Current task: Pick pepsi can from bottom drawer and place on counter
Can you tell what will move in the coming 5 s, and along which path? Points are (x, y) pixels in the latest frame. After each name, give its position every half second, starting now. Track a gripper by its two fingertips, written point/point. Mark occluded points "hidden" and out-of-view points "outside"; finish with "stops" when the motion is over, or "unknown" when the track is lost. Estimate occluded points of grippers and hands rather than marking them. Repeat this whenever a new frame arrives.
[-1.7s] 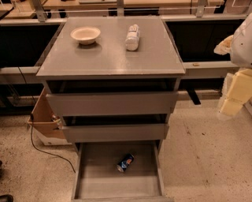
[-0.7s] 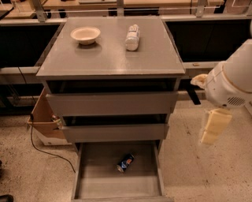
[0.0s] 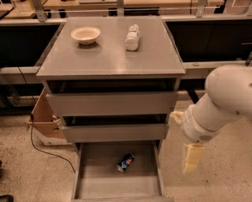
robot gripper with yellow fingers: (171, 115)/(187, 174) (166, 127)/(183, 184) (161, 134)/(178, 188) (157, 139)/(174, 188) (152, 144)/(170, 188) (150, 148)/(167, 190) (148, 150)/(163, 192) (145, 152)/(158, 192) (138, 154)/(150, 190) (134, 154)/(145, 189) (127, 153)/(137, 186)

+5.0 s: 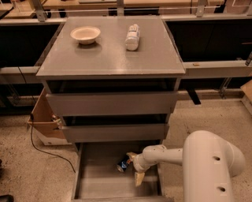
blue pepsi can: (125, 163) (125, 163) (125, 163) (125, 163) (126, 164) (126, 164) (133, 166) (144, 167) (152, 166) (158, 165) (164, 163)
robot gripper with yellow fingers: (127, 153)/(137, 186) (120, 153)/(131, 183) (117, 153)/(128, 183) (117, 153)/(128, 182) (119, 156)/(127, 178) (119, 160)/(124, 173) (127, 160)/(131, 174) (139, 160)/(142, 177) (147, 159)/(149, 176) (153, 157)/(156, 175) (159, 155)/(162, 174)

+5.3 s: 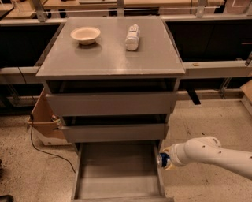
blue pepsi can: (169, 159) (179, 150) (191, 139) (189, 135) (190, 125) (183, 102) (171, 79) (157, 67) (143, 55) (137, 54) (132, 53)
robot gripper with yellow fingers: (162, 150)/(165, 170) (173, 140)/(175, 161) (186, 129)/(188, 152) (184, 124)/(186, 147) (185, 113)/(187, 138) (176, 90)/(178, 115) (165, 65)/(165, 93) (151, 53)/(152, 81) (137, 41)/(138, 69) (132, 41)/(132, 66) (128, 42)/(127, 65)

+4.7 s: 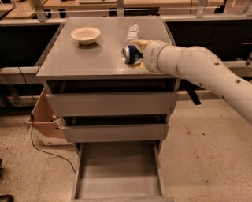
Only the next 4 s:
blue pepsi can: (135, 54) (131, 53) (129, 52) (127, 50) (128, 51) (128, 53) stops
robot gripper with yellow fingers: (130, 41)/(130, 66) (127, 42)/(126, 65) (125, 41)/(123, 63) (124, 38)/(121, 61) (126, 29)/(120, 63) (129, 21)/(119, 66) (142, 10)/(130, 57) (162, 0)/(146, 48) (179, 0)/(163, 48)

